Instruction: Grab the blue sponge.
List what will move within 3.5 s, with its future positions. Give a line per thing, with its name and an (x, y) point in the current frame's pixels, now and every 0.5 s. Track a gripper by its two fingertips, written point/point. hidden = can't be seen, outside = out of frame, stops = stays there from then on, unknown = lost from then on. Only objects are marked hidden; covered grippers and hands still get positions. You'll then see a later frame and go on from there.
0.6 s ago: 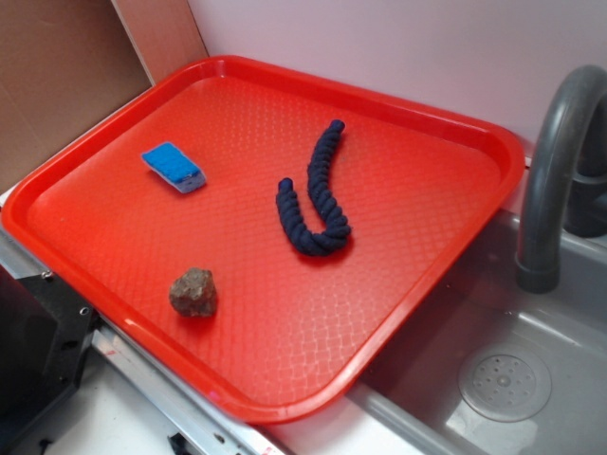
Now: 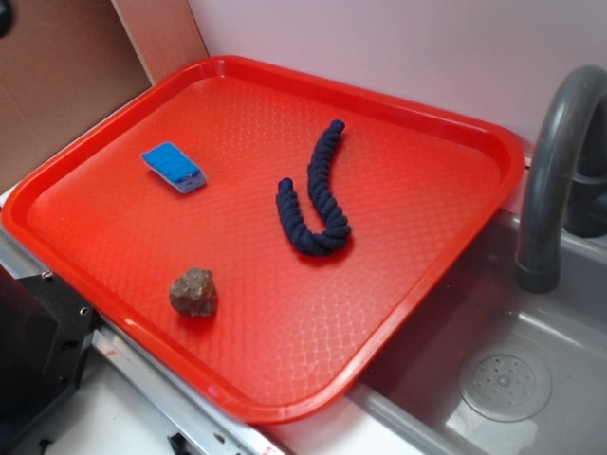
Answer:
blue sponge: (174, 167) (174, 167) (174, 167) (174, 167) (174, 167) (182, 160) (170, 119) (191, 69)
robot's right gripper: outside/(12, 17) (33, 16)/(108, 11) (81, 70)/(160, 54) (139, 125)/(209, 104) (151, 169)/(217, 147) (179, 185)/(238, 163) (159, 140)/(201, 133) (178, 89)/(214, 100)

